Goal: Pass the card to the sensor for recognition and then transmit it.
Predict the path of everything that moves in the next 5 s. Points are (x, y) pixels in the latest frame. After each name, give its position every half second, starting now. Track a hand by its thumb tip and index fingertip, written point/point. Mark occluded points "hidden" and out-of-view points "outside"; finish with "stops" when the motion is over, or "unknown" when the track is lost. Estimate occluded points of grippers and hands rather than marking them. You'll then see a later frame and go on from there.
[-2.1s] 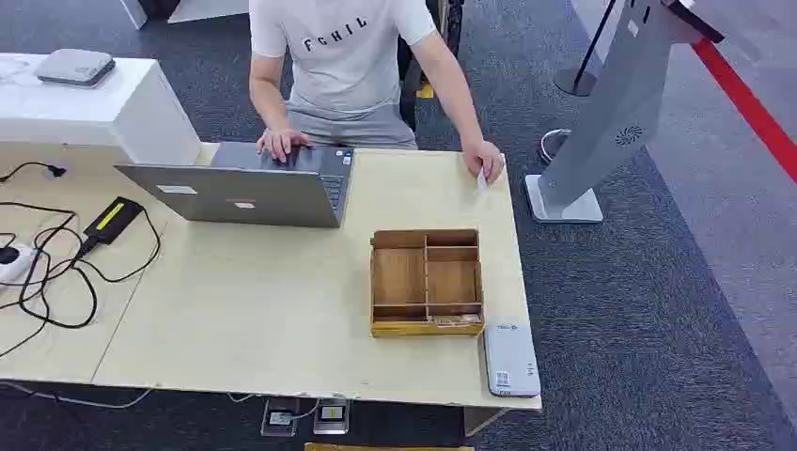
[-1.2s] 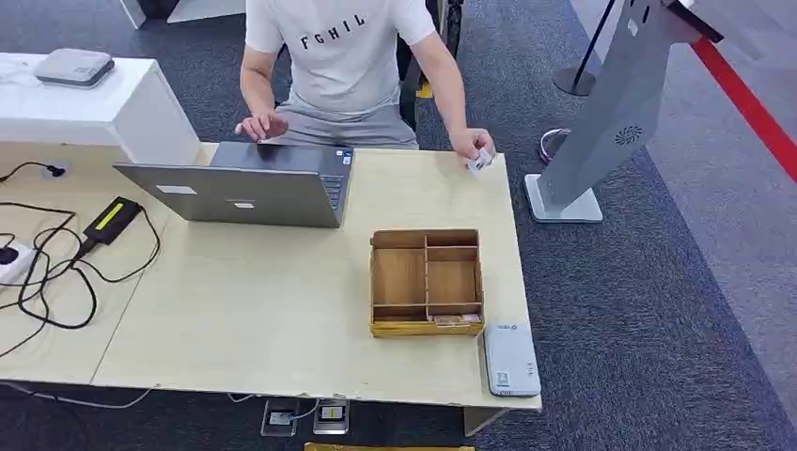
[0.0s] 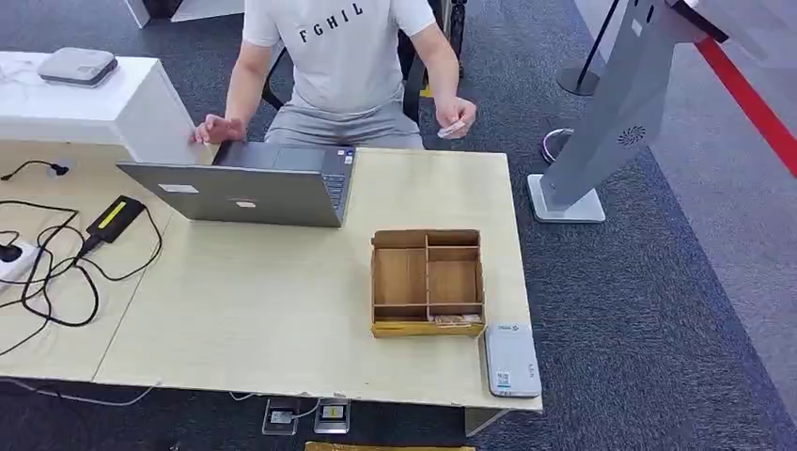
white ID card: (451, 128) (461, 121) (474, 120) (485, 128) (496, 136) (530, 178) (549, 204) (557, 198) (567, 218) (565, 249) (560, 283)
human hand on the right: (451, 123)/(457, 133) (461, 114)/(465, 125) (474, 112)/(479, 124) (486, 119)/(487, 135) (499, 127)/(496, 146) (531, 166)/(530, 181) (548, 192)/(551, 200) (556, 187)/(552, 198) (472, 173)/(474, 185) (438, 173)/(443, 183) (421, 176)/(428, 184)
robot hand: outside outside outside outside (543, 214)/(575, 123) (540, 217)/(554, 137) (545, 220)/(551, 149) (559, 206)/(557, 177) (574, 223)/(567, 206) (573, 255)/(567, 240) (570, 288)/(564, 275)

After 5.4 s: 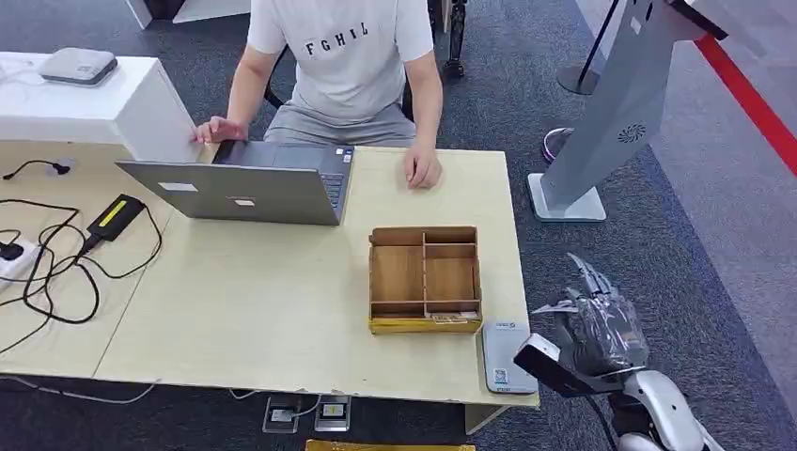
white ID card: (555, 309) (546, 333) (536, 352) (526, 358) (520, 363) (522, 362) (531, 346) (518, 287) (499, 218) (471, 196) (447, 181)
human hand on the right: (408, 178)/(416, 186) (408, 178)/(416, 186) (408, 178)/(416, 186) (408, 178)/(416, 186) (408, 178)/(416, 186) (408, 178)/(416, 186) (407, 178)/(415, 186) (412, 167)/(420, 178) (417, 153)/(427, 169) (445, 176)/(460, 191) (435, 172)/(448, 188)
robot hand: (567, 315)/(562, 303) (556, 338)/(549, 326) (544, 358)/(537, 345) (532, 364)/(523, 350) (525, 370)/(516, 355) (529, 370)/(517, 355) (537, 353)/(527, 337) (523, 293)/(512, 277) (502, 223)/(491, 208) (472, 207)/(462, 189) (445, 214)/(441, 171)

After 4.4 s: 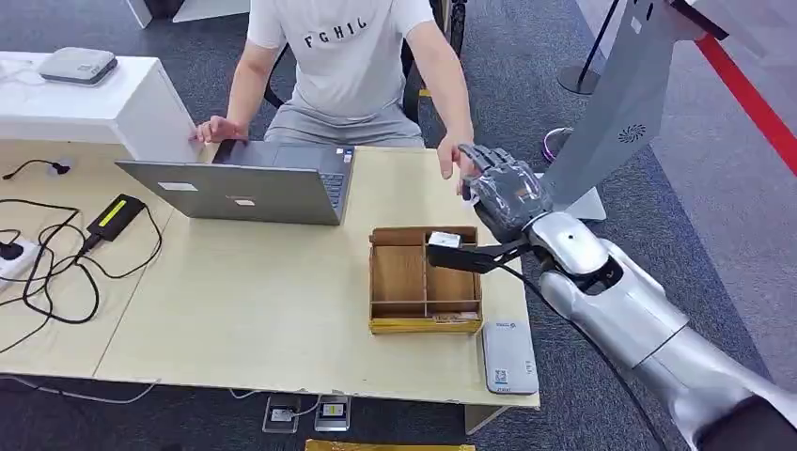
white ID card: (474, 198) (457, 186) (409, 161) (400, 159) (401, 164) stops
human hand on the right: (446, 176)/(461, 191) (441, 176)/(455, 193) (410, 155)/(420, 165) (403, 155)/(414, 165) (403, 160)/(415, 172) (403, 166)/(416, 179) stops
robot hand: (478, 206)/(467, 193) (450, 212)/(442, 174) (429, 222)/(439, 157) (444, 254)/(461, 179) (468, 292)/(490, 212) (492, 329)/(519, 244) (466, 344)/(477, 263) (436, 348)/(434, 272) (432, 347)/(425, 273) stops

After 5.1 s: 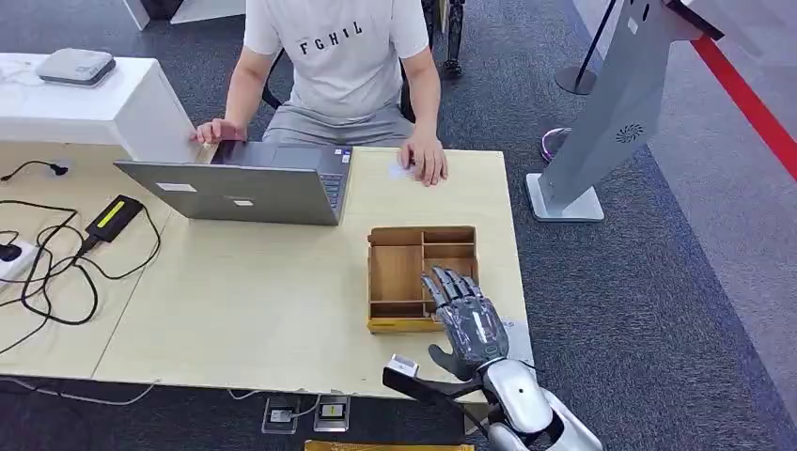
brown patterned card: (455, 318) (455, 318) (455, 318) (455, 318) (455, 315) (453, 305) (447, 294) (451, 258) (456, 221) (457, 190) (449, 167)
human hand on the right: (406, 167)/(418, 179) (408, 167)/(413, 176) (408, 167)/(413, 176) (409, 167)/(414, 176) (408, 167)/(415, 176) (408, 167)/(415, 177) (409, 164)/(416, 175) (413, 152)/(421, 167) (417, 140)/(425, 159) (429, 148)/(437, 164) (443, 162)/(450, 172)
robot hand: (431, 348)/(423, 277) (438, 346)/(432, 277) (436, 343)/(427, 274) (443, 338)/(437, 271) (452, 330)/(449, 271) (457, 312)/(454, 294) (452, 300)/(446, 284) (456, 261)/(450, 245) (461, 223)/(453, 206) (461, 191)/(454, 174) (451, 186)/(451, 151)

